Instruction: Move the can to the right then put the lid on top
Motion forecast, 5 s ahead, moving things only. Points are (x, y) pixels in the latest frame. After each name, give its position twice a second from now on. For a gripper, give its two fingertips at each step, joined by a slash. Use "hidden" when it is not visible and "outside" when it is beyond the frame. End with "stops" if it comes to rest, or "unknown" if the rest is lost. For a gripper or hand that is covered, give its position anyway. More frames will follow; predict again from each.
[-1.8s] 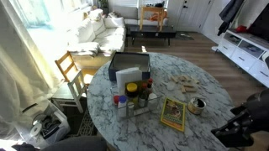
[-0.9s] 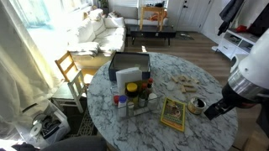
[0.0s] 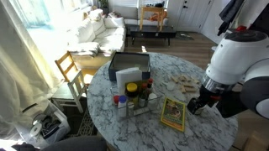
tan metal can: (196, 106) (196, 106) (196, 106) (196, 106) (196, 106) (196, 106) (195, 103) (191, 98) (183, 96) (179, 94) (178, 93)
gripper: (209, 106)/(193, 112) (209, 103)/(194, 107) (202, 102)/(188, 104) (202, 101)/(187, 103) (200, 102)/(186, 103) (194, 103)/(187, 104) (191, 101)/(189, 101) (189, 97)/(187, 97) (180, 96)/(178, 96) (176, 93)/(174, 93) (175, 92)/(172, 93)

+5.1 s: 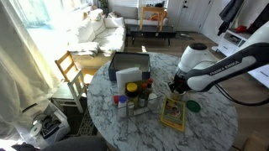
green round lid: (193, 106) (193, 106) (193, 106) (193, 106) (193, 106) (193, 106) (194, 105) (192, 102) (195, 94) (188, 90) (183, 89)
gripper: (176, 91)/(172, 92) (192, 83)/(180, 82) (205, 94)/(192, 94) (203, 101)/(192, 103) (203, 101)/(192, 102) (203, 102)/(194, 103) (199, 103)/(198, 103) (197, 102)/(197, 102) (200, 92)/(200, 93) (194, 88)/(194, 88) (189, 88)/(189, 88)

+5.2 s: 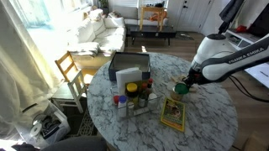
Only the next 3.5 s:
gripper: (188, 87)/(188, 87) (187, 88)/(186, 88) (186, 88)/(186, 88) (186, 89)/(185, 89) (185, 88)/(185, 88) (185, 88)/(185, 88) (187, 85)/(182, 86) (191, 74)/(180, 76)

